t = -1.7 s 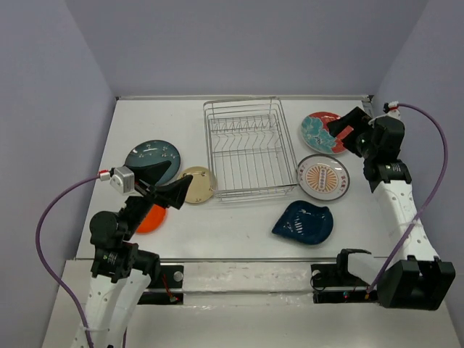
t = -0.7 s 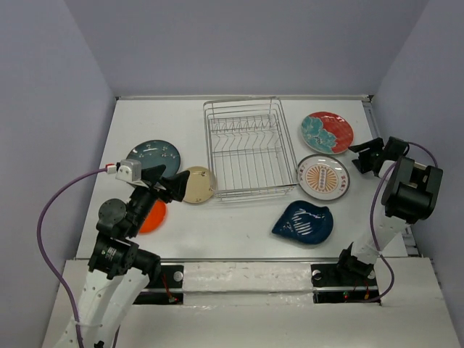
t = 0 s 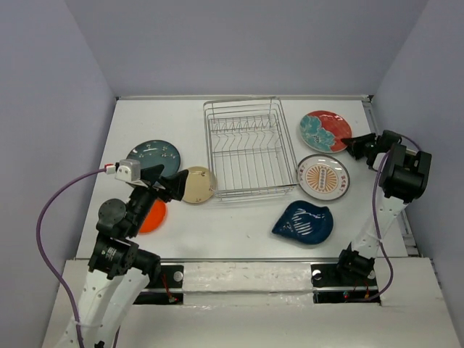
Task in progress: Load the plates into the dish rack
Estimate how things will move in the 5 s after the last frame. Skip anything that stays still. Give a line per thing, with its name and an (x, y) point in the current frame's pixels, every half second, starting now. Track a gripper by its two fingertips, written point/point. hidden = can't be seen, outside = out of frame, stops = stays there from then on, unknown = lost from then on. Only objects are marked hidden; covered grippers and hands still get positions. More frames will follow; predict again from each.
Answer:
red and teal floral plate: (326, 131) (313, 108) (300, 85) (288, 95) (280, 112) (276, 120) stops
white plate with orange sunburst: (323, 177) (323, 177) (323, 177) (323, 177) (323, 177) (323, 177) (323, 177) (323, 177) (324, 176) (331, 145) (336, 86)
robot's right gripper: (341, 140)/(342, 142) (344, 131)/(344, 131) (331, 76)/(331, 76) (306, 86)/(307, 86) (296, 97)/(296, 97) (282, 105)/(293, 104) (316, 107)/(333, 111) (344, 178)/(353, 189) (336, 186)/(338, 191) (362, 176)/(362, 176) (352, 88)/(352, 88)

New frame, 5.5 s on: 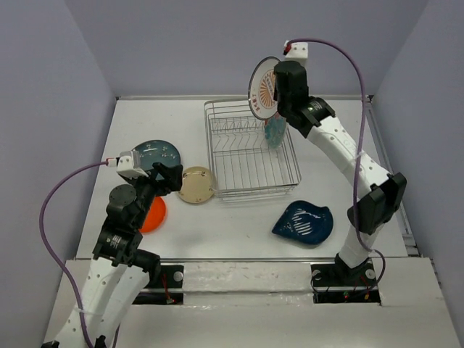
white plate with orange sunburst: (265, 88) hidden hidden (269, 122) stops
small cream plate: (196, 185) (196, 185) (196, 185) (196, 185) (196, 185) (196, 185) (197, 184) (198, 182) (193, 181) (180, 169) (181, 149)
robot's left gripper: (158, 168)/(181, 165) (164, 168)/(186, 166) (166, 169)/(188, 167) (175, 178)/(194, 172) (176, 198)/(190, 189) (174, 200)/(183, 192) (178, 190)/(181, 188) (179, 192)/(182, 190) (176, 187)/(176, 187) (159, 173)/(159, 173) (162, 160)/(162, 160)
robot's right gripper: (289, 83)/(289, 83) (286, 90)/(286, 90) (283, 105)/(283, 105) (269, 116)/(281, 113) (270, 116)/(288, 114) (263, 127)/(279, 125) (258, 125)/(272, 123) (257, 126)/(271, 123) (253, 129)/(268, 125) (225, 159)/(235, 151) (218, 161)/(225, 153)

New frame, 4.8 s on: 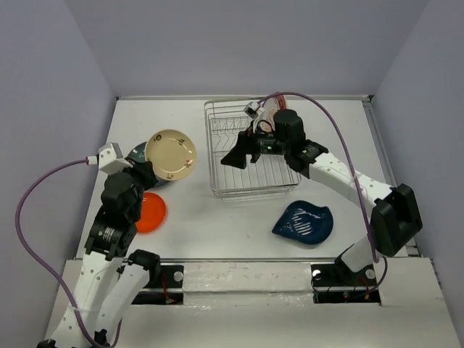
small cream plate: (170, 154) (196, 138) (220, 119) (241, 107) hidden hidden (258, 129) stops
small orange plate: (145, 212) (145, 212) (145, 212) (145, 212) (145, 212) (145, 212) (145, 212) (145, 212) (145, 212) (145, 212) (153, 198)
robot's left gripper: (150, 162)/(150, 162) (174, 161)/(174, 161) (166, 161)/(188, 162) (153, 163)/(178, 162) (154, 164)/(179, 163) (155, 164)/(179, 164) (147, 165)/(172, 162) (107, 177)/(131, 163) (108, 176)/(132, 162) stops
robot's right gripper: (221, 162)/(229, 153) (213, 163)/(221, 156) (220, 148)/(220, 148) (262, 112)/(262, 112) (272, 118)/(272, 118) (269, 124)/(270, 124) (252, 120)/(268, 120) (172, 185)/(182, 180) (161, 203)/(171, 200) (158, 208)/(162, 207) (166, 204)/(166, 204)

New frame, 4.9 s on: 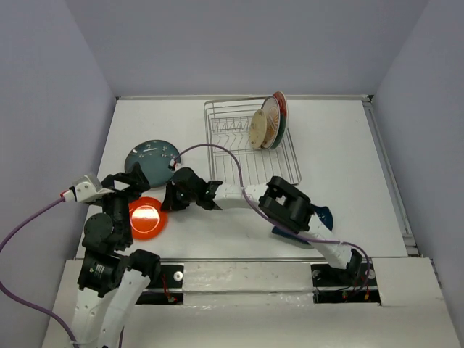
small orange plate: (145, 218) (175, 141) hidden hidden hidden (252, 130) stops
large dark teal plate: (152, 164) (152, 164) (152, 164) (152, 164) (152, 164) (152, 164) (152, 164) (152, 163) (154, 160) (155, 157) (156, 154)
robot's left gripper: (111, 173)/(136, 162) (111, 174)/(136, 162) (121, 170)/(146, 160) (123, 169)/(148, 160) (128, 168)/(153, 159) (135, 173)/(157, 162) (131, 192)/(144, 173) (138, 184)/(142, 170) (139, 173)/(139, 171) (141, 181)/(141, 181) (138, 172)/(138, 172)
robot's right gripper: (162, 209)/(162, 209) (198, 136)/(198, 136) (270, 104)/(270, 104) (267, 105)/(267, 105) (260, 117)/(260, 116) (257, 113)/(265, 112) (262, 126)/(271, 125) (257, 127)/(265, 124) (252, 128)/(260, 125) (230, 142)/(241, 138) (202, 156)/(216, 151)

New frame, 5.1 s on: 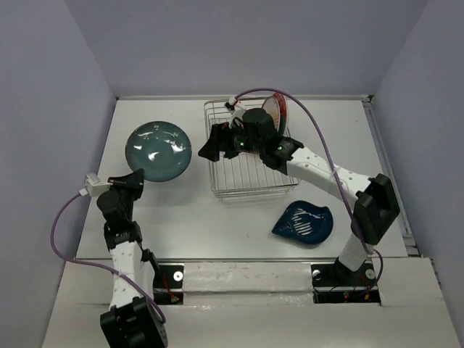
large dark teal plate: (158, 152) (177, 155) (187, 157) (206, 152) (247, 117) (252, 109) hidden hidden (249, 110) (248, 112) (245, 118)
robot's left gripper: (140, 169)/(140, 169) (153, 166)/(153, 166) (162, 163)/(162, 163) (163, 161)/(172, 154) (176, 163)/(196, 164) stops
robot's right gripper: (199, 153)/(213, 148) (202, 146)/(219, 141) (202, 153)/(203, 153) (222, 150)/(223, 149) (265, 114)/(267, 114) (262, 109)/(263, 109) (260, 110)/(261, 110) (259, 102)/(261, 102) (258, 112)/(259, 112) (260, 103)/(261, 103) (257, 108)/(258, 108)

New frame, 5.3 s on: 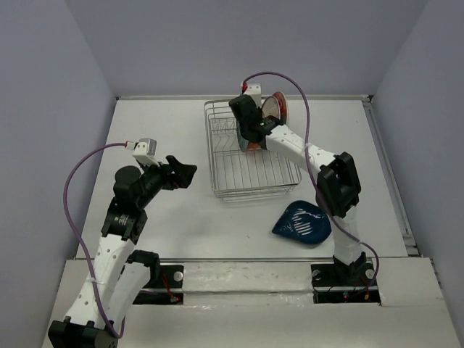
navy leaf-shaped plate: (304, 223) (304, 223) (304, 223) (304, 223) (304, 223) (311, 221) (282, 213) (257, 211) (252, 213) (239, 177) (222, 123)
robot's left gripper: (175, 165)/(195, 166) (196, 173)/(214, 177) (242, 213)/(258, 223) (262, 219)/(278, 230) (274, 221)/(286, 229) (289, 222)/(289, 222) (248, 216)/(248, 216) (230, 209)/(230, 209) (226, 201)/(227, 201) (194, 169)/(217, 178) (153, 170)/(180, 169)
robot's right gripper: (253, 122)/(254, 121) (244, 110)/(267, 110) (281, 128)/(305, 128) (290, 148)/(309, 147) (289, 156)/(305, 154) (293, 159)/(308, 157) (279, 177)/(293, 168) (253, 196)/(261, 182) (249, 203)/(253, 192) (240, 184)/(241, 183) (234, 113)/(236, 113)

